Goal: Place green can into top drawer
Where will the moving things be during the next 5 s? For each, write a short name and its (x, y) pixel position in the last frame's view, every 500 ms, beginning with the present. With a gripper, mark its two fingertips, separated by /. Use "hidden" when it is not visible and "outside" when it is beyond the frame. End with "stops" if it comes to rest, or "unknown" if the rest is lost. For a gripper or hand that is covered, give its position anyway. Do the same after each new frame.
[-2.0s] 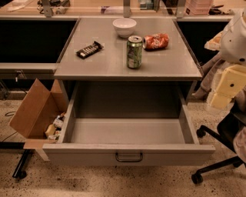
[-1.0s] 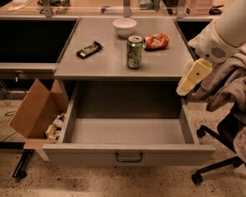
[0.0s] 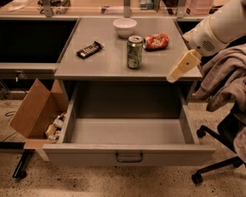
robot gripper: (170, 80)/(183, 36) (163, 76)/(177, 37) (157, 73)/(170, 38) (151, 69)/(163, 39) (144, 63)/(156, 38) (138, 61)/(147, 38) (134, 60)/(142, 37) (132, 58)/(140, 37) (131, 55)/(137, 39) (130, 51)/(134, 42) (129, 50)/(133, 40)

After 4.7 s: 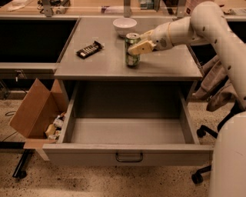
green can: (133, 50) (133, 48) (133, 49) (136, 53) (131, 75) (128, 89) (130, 103) (134, 114) (136, 119) stops
robot gripper: (129, 51)/(133, 41) (129, 50)/(133, 39) (131, 51)/(134, 38) (133, 57)/(136, 42) (130, 80)/(132, 62) (127, 94)/(128, 76) (129, 108)/(129, 91) (133, 119)/(133, 103) (135, 123)/(135, 108) (137, 127)/(138, 110) (140, 129)/(143, 104)

